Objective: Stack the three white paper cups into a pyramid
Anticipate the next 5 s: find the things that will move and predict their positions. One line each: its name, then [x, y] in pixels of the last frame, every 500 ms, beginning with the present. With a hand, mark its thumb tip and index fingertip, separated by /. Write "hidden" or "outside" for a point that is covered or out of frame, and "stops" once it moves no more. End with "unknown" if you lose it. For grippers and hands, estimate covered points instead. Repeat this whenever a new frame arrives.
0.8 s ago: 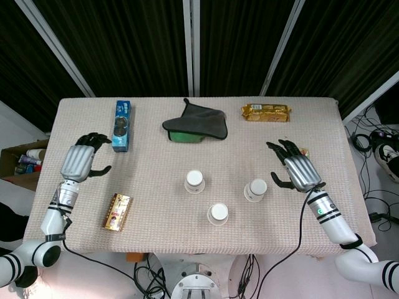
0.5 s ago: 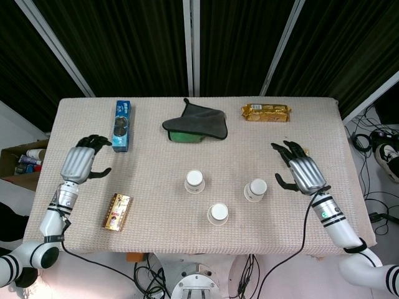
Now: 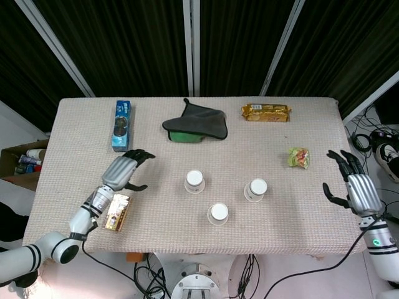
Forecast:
white paper cup: [195, 181] [195, 181] [192, 177] [188, 173] [177, 170] stops
white paper cup: [256, 190] [256, 190] [256, 190] [256, 190] [256, 190] [256, 190] [254, 188] [238, 178] [212, 170] [200, 170] [195, 171]
left robot hand: [147, 186]/[155, 156] [178, 191]/[190, 163] [180, 184]/[188, 161] [180, 178]/[184, 158] [171, 176]/[175, 154] [156, 179]/[163, 149] [139, 183]/[144, 151] [129, 188]/[133, 155] [125, 191]/[128, 159] stops
right robot hand: [324, 183]/[327, 154] [339, 188]/[345, 159] [336, 193]/[341, 164] [328, 198]/[332, 168] [298, 201]/[296, 167] [271, 199]/[263, 169] [259, 196]/[250, 175] [242, 183]/[233, 167] [214, 174]/[205, 159] [202, 174]/[194, 159] [196, 175]/[188, 160]

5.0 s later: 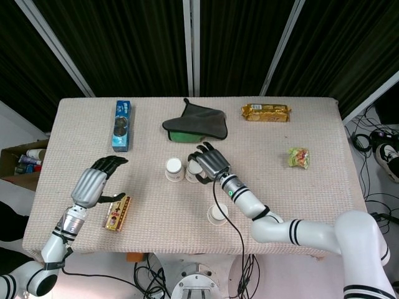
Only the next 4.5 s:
white paper cup: [218, 214] [218, 214] [218, 214] [218, 214] [215, 209] [204, 188] [189, 163] [181, 164] stops
left robot hand: [125, 194]/[128, 161] [124, 193]/[127, 160] [118, 191]/[119, 157] [116, 190]/[116, 156] [114, 191]/[115, 157] [113, 192]/[113, 158] [113, 194]/[112, 160] [112, 194]/[111, 161] [111, 195]/[110, 162] [108, 194]/[107, 161]
right robot hand: [196, 175]/[188, 160] [201, 178]/[188, 150] [233, 206]/[214, 175] [237, 221]/[214, 194] [224, 216]/[205, 199] [209, 193]/[194, 179] [193, 169]/[178, 153] [185, 171]/[168, 153] [184, 170]/[168, 151] [187, 169]/[168, 146]

